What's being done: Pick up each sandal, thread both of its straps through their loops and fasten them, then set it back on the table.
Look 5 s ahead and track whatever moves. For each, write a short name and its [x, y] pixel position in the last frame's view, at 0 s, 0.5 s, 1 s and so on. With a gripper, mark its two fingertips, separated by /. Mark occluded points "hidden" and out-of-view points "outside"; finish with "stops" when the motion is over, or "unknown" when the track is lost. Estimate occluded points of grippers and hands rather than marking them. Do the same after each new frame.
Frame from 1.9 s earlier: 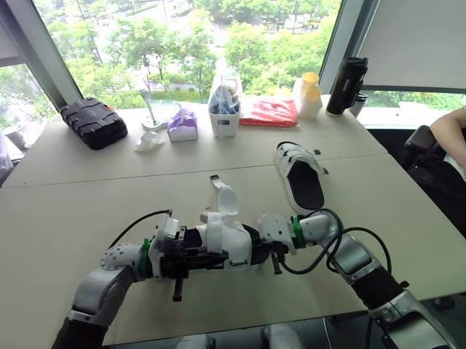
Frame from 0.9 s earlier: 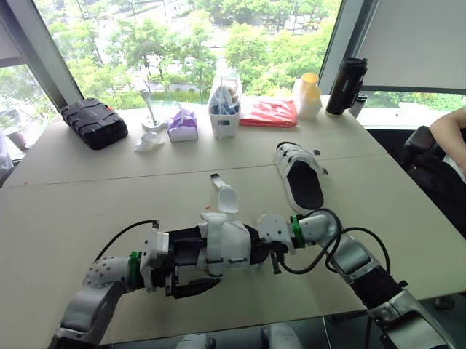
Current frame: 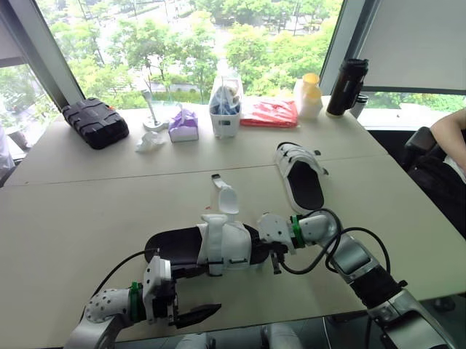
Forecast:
white sandal with black insole: [209, 246] [208, 244] [204, 252] [201, 253] [201, 249] stops
left gripper: [210, 268]/[222, 305] [219, 287]/[222, 296] [207, 333]/[209, 338] [209, 293]/[211, 298] [214, 252]/[216, 262] [203, 210]/[206, 213] [193, 199]/[197, 200] [203, 198]/[206, 202] [211, 193]/[213, 196] [212, 191]/[216, 193] [214, 199]/[217, 202]

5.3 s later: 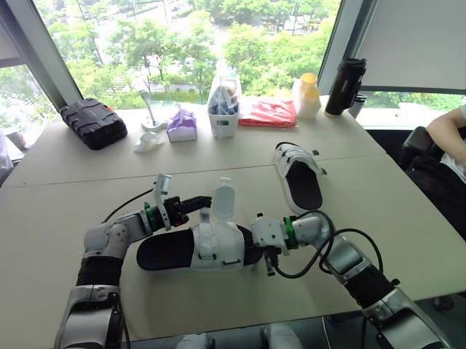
left gripper: [211, 198]/[212, 203] [207, 193]/[208, 198] [203, 188]/[205, 194] [199, 182]/[202, 189] [202, 195]/[204, 200] [204, 208]/[207, 211] [196, 214]/[204, 219] [173, 210]/[192, 221] [201, 180]/[205, 180] [212, 175]/[216, 176] [223, 171]/[227, 172]

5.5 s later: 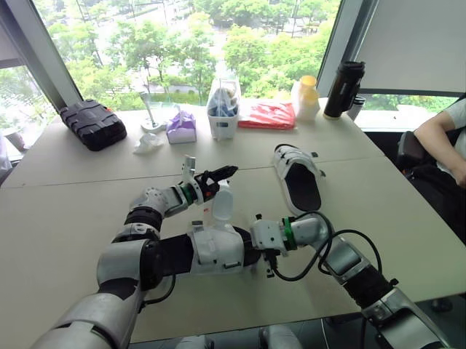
left gripper: [234, 167]/[238, 168] [231, 164]/[235, 166] [237, 210]/[238, 215] [238, 227]/[242, 220] [237, 234]/[244, 212] [237, 241]/[247, 204] [197, 251]/[193, 253] [208, 287]/[219, 315] [231, 276]/[245, 298] [244, 276]/[258, 292] [249, 290]/[253, 293]

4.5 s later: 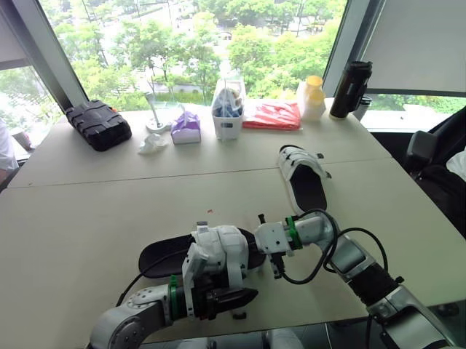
left gripper: [244, 276]/[258, 292] [249, 290]/[253, 293] [229, 269]/[232, 272] [227, 228]/[230, 230] [237, 216]/[240, 218] [242, 225]/[245, 227] [248, 234]/[251, 237] [249, 237]/[252, 240] stops

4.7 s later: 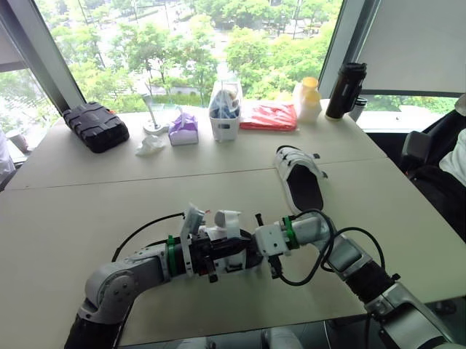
left gripper: [248, 239]/[251, 242] [248, 236]/[251, 239] [246, 243]/[249, 246] [244, 249]/[247, 253] [242, 252]/[244, 256] [238, 254]/[243, 263] [226, 264]/[236, 290] [216, 272]/[229, 311] [221, 273]/[236, 308] [230, 273]/[244, 309] [237, 275]/[248, 295]

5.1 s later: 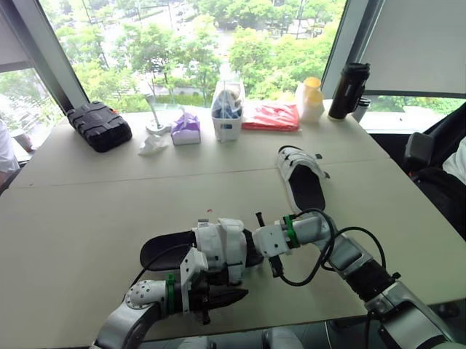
left gripper: [238, 276]/[248, 292] [231, 303]/[237, 313] [226, 314]/[228, 319] [232, 256]/[230, 263] [229, 227]/[231, 230] [232, 199]/[228, 211] [220, 207]/[226, 223] [218, 212]/[227, 225] [226, 210]/[229, 214] [231, 205]/[232, 211] [228, 195]/[229, 200]

